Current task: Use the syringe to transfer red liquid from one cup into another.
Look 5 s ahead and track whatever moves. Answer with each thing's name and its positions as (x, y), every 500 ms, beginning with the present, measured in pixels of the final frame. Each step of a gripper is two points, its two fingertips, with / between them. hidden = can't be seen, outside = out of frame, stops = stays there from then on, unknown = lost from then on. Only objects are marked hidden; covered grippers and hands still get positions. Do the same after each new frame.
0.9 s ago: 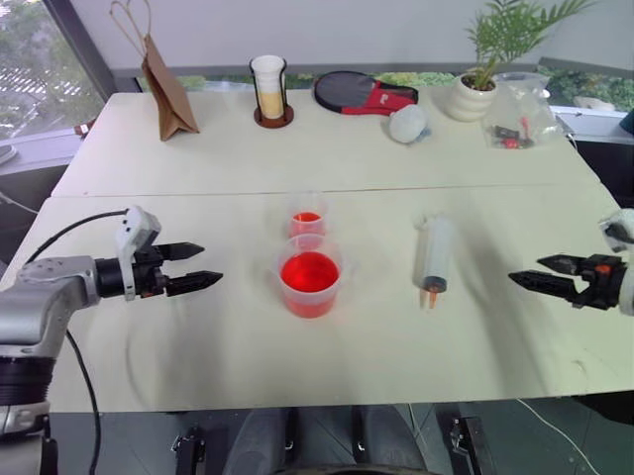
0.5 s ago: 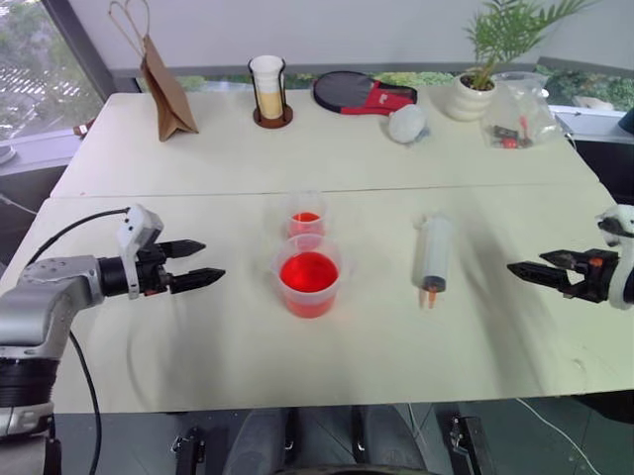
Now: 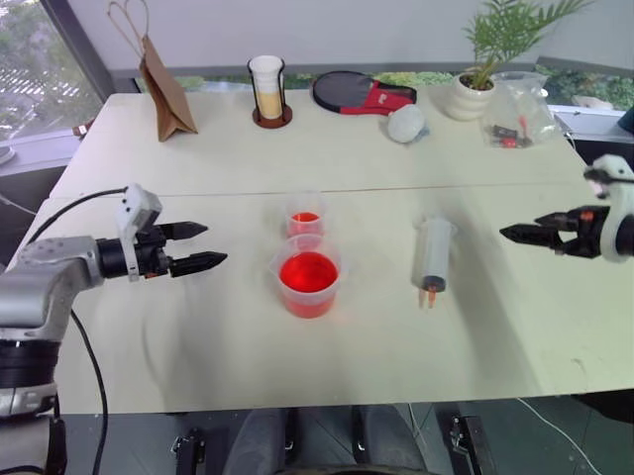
large clear plastic syringe: (436, 252) (436, 252) (429, 228) (423, 203) (348, 139) (317, 181) (308, 204) (308, 206) (309, 215) (312, 208) (322, 184)
left gripper: (228, 256)/(209, 229) (265, 241)/(254, 203) (267, 245)/(254, 208) (270, 249)/(254, 214) (258, 194)/(244, 157) (282, 173)/(278, 125) (296, 154)/(291, 102) (307, 150)/(317, 134) (311, 159)/(322, 152) (314, 147)/(325, 140) (288, 158)/(288, 123)
right gripper: (499, 232)/(534, 220) (442, 232)/(474, 235) (424, 213)/(446, 210) (405, 194)/(418, 185) (332, 140)/(361, 125) (301, 184)/(330, 164) (292, 211)/(320, 190) (291, 211)/(319, 192) (291, 222)/(319, 202) (294, 224)/(321, 204) (303, 203)/(332, 184)

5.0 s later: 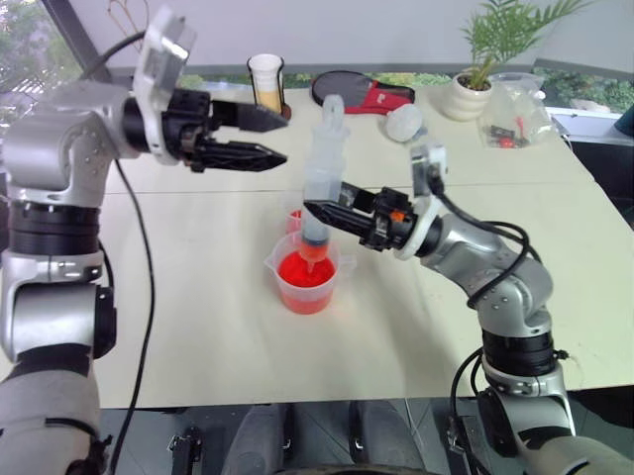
large clear plastic syringe: (322, 184) (343, 104) (319, 122) (313, 130) (307, 137) (297, 149) (295, 155) (298, 155) (314, 118) (388, 137) (438, 241)
left gripper: (288, 158)/(288, 123) (251, 155)/(240, 130) (266, 98)/(252, 70) (281, 88)/(274, 67) (296, 79)/(296, 63) (293, 89)/(295, 78) (292, 102)/(292, 91) (293, 105)/(292, 94) (261, 117)/(251, 100) (226, 215)/(216, 199) (254, 240)/(243, 223)
right gripper: (303, 203)/(332, 184) (323, 102)/(358, 90) (302, 132)/(327, 119) (296, 140)/(321, 126) (291, 149)/(315, 134) (282, 161)/(306, 145) (280, 160)/(304, 143) (283, 157)/(307, 140) (296, 115)/(327, 104) (373, 126)/(397, 117) (424, 228)/(444, 230)

